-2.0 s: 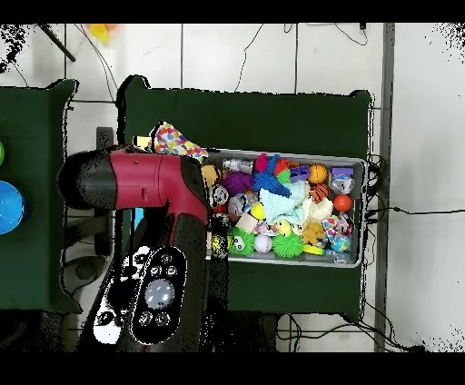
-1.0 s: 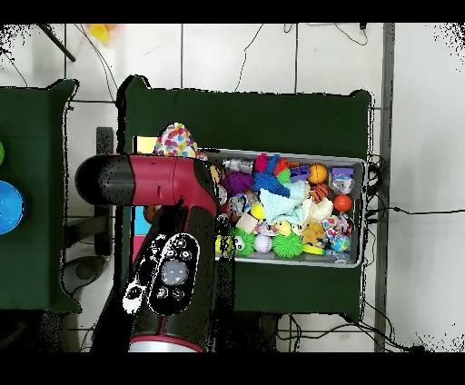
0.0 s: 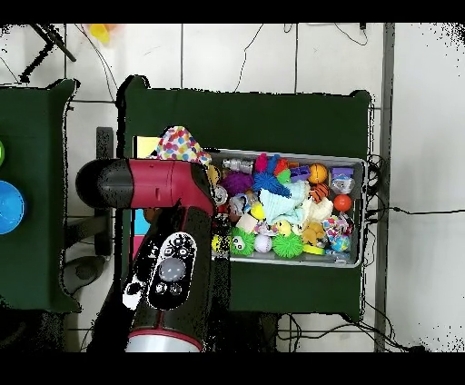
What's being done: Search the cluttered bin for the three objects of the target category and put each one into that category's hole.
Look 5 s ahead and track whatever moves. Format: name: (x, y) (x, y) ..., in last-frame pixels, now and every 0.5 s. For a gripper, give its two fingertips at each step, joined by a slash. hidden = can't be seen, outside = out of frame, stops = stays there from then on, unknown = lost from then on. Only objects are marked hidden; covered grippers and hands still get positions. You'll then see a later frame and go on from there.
polka-dot fabric bean bag: (178, 161) (178, 161) (178, 162) (179, 161) (173, 159) (165, 157) stops
gripper: (168, 171)/(168, 171) (161, 172)/(161, 172) (160, 172)/(160, 172) (159, 169)/(159, 169) (160, 167)/(160, 167) (162, 164)/(162, 164) (161, 163)/(161, 163) (161, 162)/(164, 163) (159, 159)/(168, 162) (159, 159)/(168, 162) (162, 159)/(162, 159)

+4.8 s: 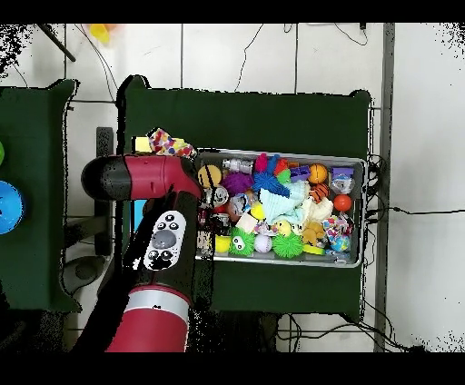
polka-dot fabric bean bag: (166, 155) (166, 155) (167, 153) (168, 150) (183, 146) (188, 113) (190, 103) stops
gripper: (163, 160)/(163, 160) (161, 159)/(161, 159) (157, 158)/(157, 158) (150, 154)/(150, 154) (139, 149)/(152, 154) (134, 148)/(149, 154) (132, 149)/(148, 154) (153, 138)/(169, 145) (175, 118)/(191, 126) (177, 117)/(192, 124) (174, 123)/(188, 129)

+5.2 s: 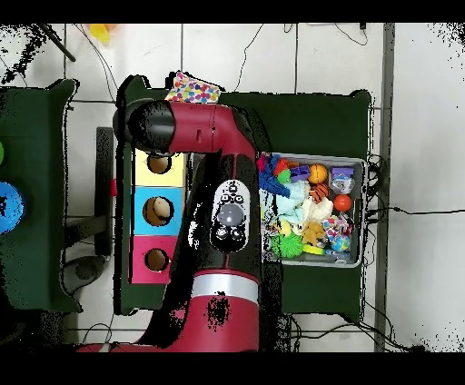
gripper: (179, 123)/(193, 129) (193, 119)/(207, 125) (197, 116)/(211, 122) (195, 110)/(210, 116) (195, 93)/(209, 99) (191, 88)/(205, 94) (191, 88)/(205, 93) (192, 90)/(205, 96) (194, 96)/(207, 101) stops

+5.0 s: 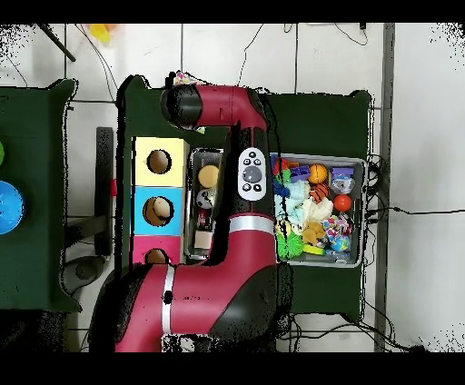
gripper: (194, 99)/(207, 104) (194, 103)/(207, 108) (193, 101)/(206, 106) (198, 103)/(200, 104) (198, 104)/(198, 104) (198, 102)/(198, 102) (196, 95)/(196, 95) (189, 88)/(201, 93) (189, 87)/(203, 93) (190, 89)/(203, 94) (192, 96)/(205, 101)

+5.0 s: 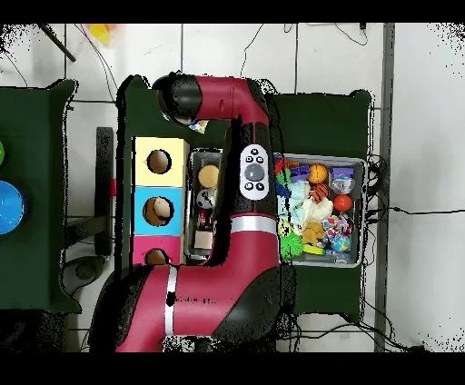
gripper: (192, 96)/(205, 101) (194, 98)/(207, 103) (193, 101)/(206, 106) (190, 110)/(203, 115) (191, 113)/(203, 118) (190, 113)/(203, 118) (190, 115)/(202, 120) (190, 115)/(202, 120) (196, 118)/(196, 118) (196, 118)/(196, 118) (192, 107)/(192, 107)

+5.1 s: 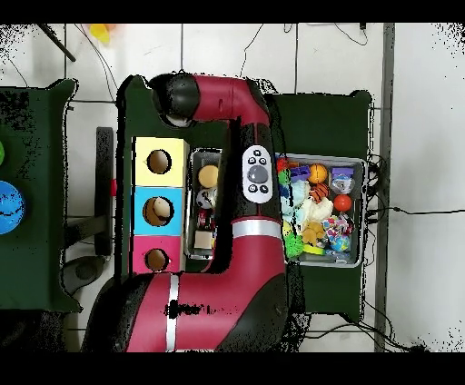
polka-dot fabric bean bag: hidden (190, 78) (185, 75) hidden hidden hidden hidden (177, 130) (174, 134) (168, 147) (168, 152)
gripper: (191, 104)/(191, 104) (189, 86)/(189, 86) (185, 82)/(185, 82) (176, 90)/(176, 90) (168, 96)/(168, 96) (168, 116)/(168, 116) (171, 129)/(171, 129) (173, 135)/(173, 135) (172, 137)/(172, 137) (165, 153)/(165, 153) (165, 165)/(165, 165)

